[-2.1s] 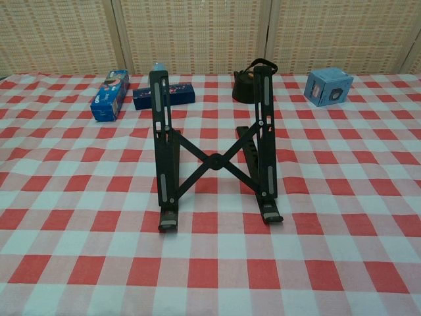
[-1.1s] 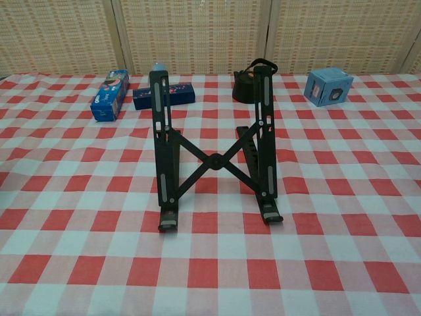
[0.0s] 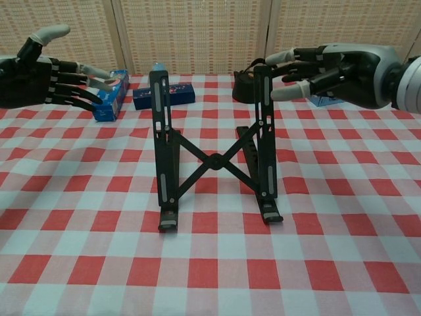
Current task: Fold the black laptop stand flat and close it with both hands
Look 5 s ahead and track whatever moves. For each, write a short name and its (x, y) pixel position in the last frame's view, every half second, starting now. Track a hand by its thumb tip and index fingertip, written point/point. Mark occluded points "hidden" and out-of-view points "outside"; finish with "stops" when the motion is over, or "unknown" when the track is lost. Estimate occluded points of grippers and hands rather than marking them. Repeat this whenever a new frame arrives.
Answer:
black laptop stand: (215, 154) (193, 161) (188, 165) (188, 171) (188, 174) stops
left robot hand: (68, 29)/(110, 76) (76, 27)/(119, 82) (45, 16)/(93, 82) (0, 28)/(57, 93) (0, 87)/(42, 110) (4, 150)/(48, 118) (31, 175)/(70, 135) (76, 190)/(101, 153) (107, 198)/(119, 156) (124, 205)/(130, 160) (126, 209)/(130, 162)
right robot hand: (272, 95)/(266, 61) (249, 97)/(240, 65) (270, 111)/(242, 65) (320, 141)/(267, 74) (349, 146)/(292, 68) (349, 130)/(312, 60) (332, 130)/(305, 65) (305, 140)/(284, 81) (282, 167)/(267, 118) (271, 176)/(253, 137) (270, 177)/(253, 139)

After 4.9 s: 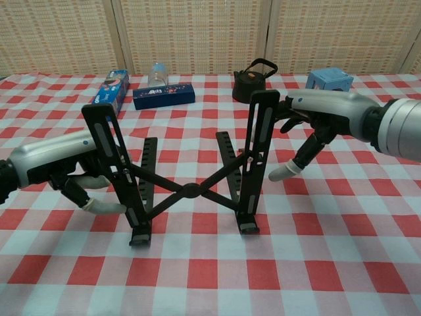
black laptop stand: (188, 174) (189, 175) (189, 176) (185, 175) (185, 176) (185, 175) (186, 179) (184, 171) (182, 167) (193, 171) (193, 167)
left robot hand: (126, 209)/(130, 162) (129, 208)/(133, 163) (137, 205)/(139, 164) (135, 205)/(138, 164) (134, 204)/(137, 164) (133, 202)/(136, 163) (133, 201)/(135, 164) (130, 197)/(131, 163) (125, 195)/(126, 162) (119, 193)/(111, 184) (108, 154)/(111, 130)
right robot hand: (270, 177)/(253, 139) (269, 178)/(253, 140) (266, 178)/(253, 142) (260, 180)/(247, 145) (253, 186)/(242, 149) (248, 190)/(240, 152) (246, 200)/(242, 159) (244, 189)/(245, 156) (243, 186)/(246, 155) (249, 194)/(239, 165) (244, 170)/(230, 123)

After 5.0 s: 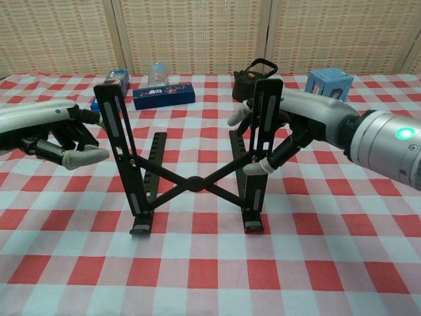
black laptop stand: (193, 167) (195, 164) (197, 179) (197, 179) (197, 179) (197, 179) (197, 179) (197, 179) (193, 178) (189, 176) (184, 175)
left robot hand: (108, 154)/(111, 130) (102, 131)/(115, 114) (86, 135)/(109, 99) (103, 148)/(136, 95) (123, 160)/(157, 107) (133, 167)/(165, 116) (137, 171)/(167, 119) (140, 173)/(168, 122) (139, 173)/(169, 120) (141, 175)/(171, 122) (144, 176)/(174, 122)
right robot hand: (244, 170)/(230, 123) (244, 132)/(242, 61) (260, 117)/(251, 40) (276, 152)/(229, 68) (279, 181)/(223, 102) (276, 190)/(222, 120) (264, 193)/(210, 129) (258, 196)/(205, 134) (253, 194)/(201, 132) (241, 190)/(189, 123) (226, 183)/(178, 112)

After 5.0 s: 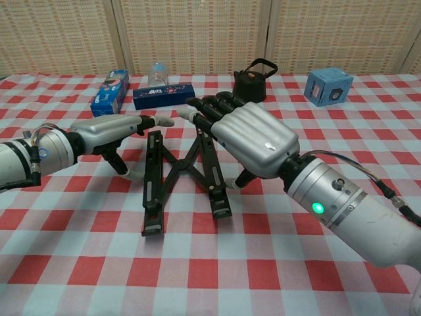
black laptop stand: (184, 175) (179, 178) (176, 184) (176, 184) (176, 184) (176, 184) (175, 184) (177, 184) (182, 183) (178, 184) (178, 184)
left robot hand: (144, 176)/(174, 122) (143, 173)/(171, 119) (119, 160)/(143, 105) (76, 139)/(96, 82) (63, 137)/(79, 79) (52, 139)/(67, 81) (48, 139)/(63, 81) (49, 139)/(63, 81) (50, 138)/(64, 80) (45, 137)/(62, 78) (9, 127)/(21, 65)
right robot hand: (226, 183)/(178, 112) (217, 181)/(168, 107) (219, 180)/(160, 110) (237, 179)/(152, 136) (228, 190)/(138, 175) (213, 194)/(128, 190) (208, 196)/(125, 196) (205, 198)/(142, 196) (202, 199)/(160, 195) (209, 188)/(123, 167) (261, 108)/(204, 39)

